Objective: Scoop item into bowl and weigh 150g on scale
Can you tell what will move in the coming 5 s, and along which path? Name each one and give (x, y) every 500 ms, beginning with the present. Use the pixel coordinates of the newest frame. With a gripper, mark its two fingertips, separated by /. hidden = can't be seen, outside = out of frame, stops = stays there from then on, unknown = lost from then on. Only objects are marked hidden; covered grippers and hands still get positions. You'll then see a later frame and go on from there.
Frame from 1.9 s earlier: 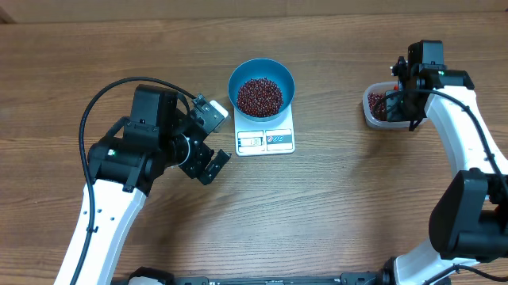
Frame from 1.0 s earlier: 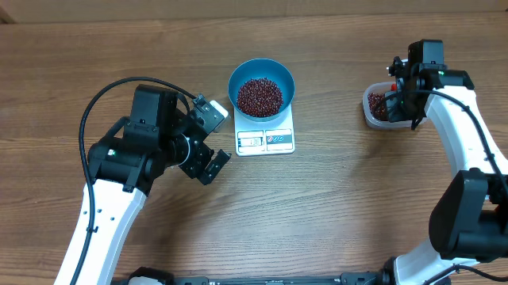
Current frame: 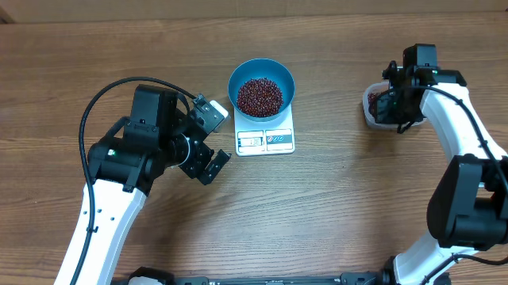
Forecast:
red scoop with blue handle tip: hidden (392, 110) (398, 106) (401, 108) (404, 109) (403, 105) (393, 98) (350, 83) (294, 76) (276, 81) (274, 79)
robot's right gripper: (382, 118)/(382, 118) (393, 115)/(393, 115) (392, 114)/(392, 114) (395, 113)/(395, 113) (397, 114)/(397, 114) (407, 115)/(407, 115) (397, 107)/(397, 107) (352, 91)/(352, 91) (295, 89)/(295, 89) (280, 95)/(280, 95) (281, 91)/(281, 91)

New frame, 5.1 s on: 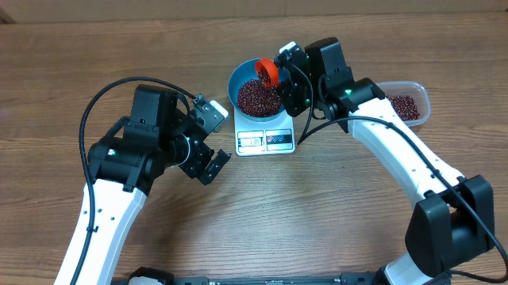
red scoop with blue handle tip: (275, 78) (274, 76) (274, 70) (276, 67) (278, 67) (279, 66) (279, 66) (275, 70) (276, 67) (274, 73) (272, 79)
robot's right gripper: (281, 91)/(281, 91) (282, 88)/(282, 88) (284, 84)/(284, 84) (285, 81)/(285, 81) (290, 81)/(290, 81) (291, 81)/(291, 81) (290, 81)/(290, 81) (286, 85)/(286, 85) (287, 79)/(287, 79) (282, 85)/(282, 85) (280, 96)/(280, 96)

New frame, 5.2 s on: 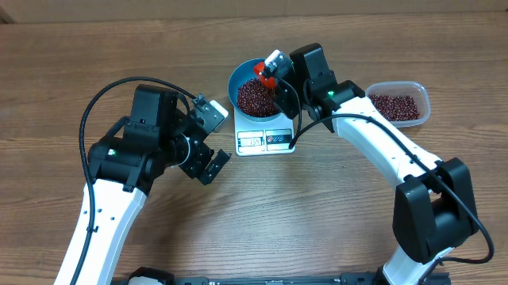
red scoop with blue handle tip: (271, 80) (267, 80) (264, 79) hidden hidden (261, 85) (258, 93) (260, 89) (265, 86) (271, 84) (274, 81)
robot's right gripper: (281, 92)/(281, 92) (284, 79)/(284, 79) (277, 92)/(277, 92) (277, 93)/(277, 93) (281, 88)/(281, 88) (279, 97)/(279, 97) (270, 106)/(270, 106) (268, 99)/(268, 99) (277, 95)/(277, 95) stops

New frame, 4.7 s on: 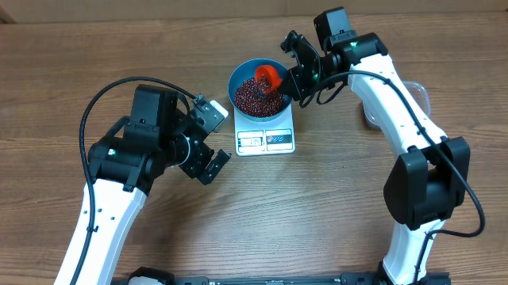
red scoop with blue handle tip: (275, 82) (274, 81) (273, 79) (273, 78) (277, 78) (280, 78) (283, 78) (284, 80) (309, 79) (359, 78) hidden
robot's right gripper: (283, 91)/(283, 91) (277, 94)/(277, 94) (282, 92)/(282, 92) (282, 87)/(282, 87) (284, 87)/(284, 87) (284, 87)/(284, 87) (294, 88)/(294, 88) (286, 90)/(286, 90) (311, 88)/(311, 88) (389, 91)/(389, 91) (416, 105)/(416, 105)

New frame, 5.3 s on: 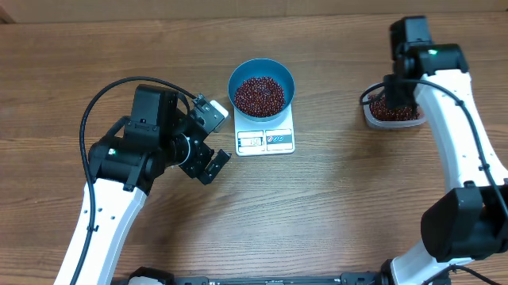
red scoop with blue handle tip: hidden hidden hidden (345, 154) (338, 166) (337, 176) (342, 179) (350, 180) (357, 181) (358, 185) (359, 186)
robot's right gripper: (414, 99)/(414, 99) (407, 114)/(407, 114) (393, 121)/(393, 121) (346, 164)/(346, 164) (339, 173)/(339, 173) (337, 182)/(337, 182) (338, 188)/(338, 188) (352, 188)/(352, 188) (354, 185)/(367, 194) (358, 181)/(385, 197) (383, 133)/(414, 150)

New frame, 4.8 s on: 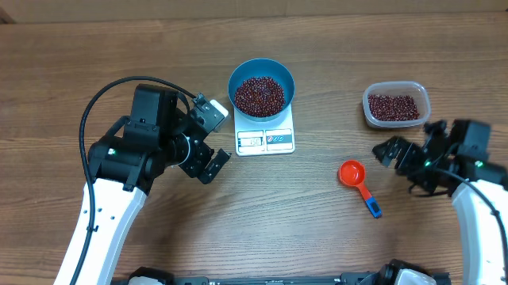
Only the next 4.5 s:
robot's right gripper: (375, 153)/(406, 169) (379, 131)/(407, 148) (382, 136)/(412, 154) (382, 137)/(413, 155) (370, 143)/(405, 152) (361, 159)/(399, 159) (358, 160)/(399, 154) (360, 161)/(402, 153) (366, 158)/(406, 155) (367, 157)/(407, 156)

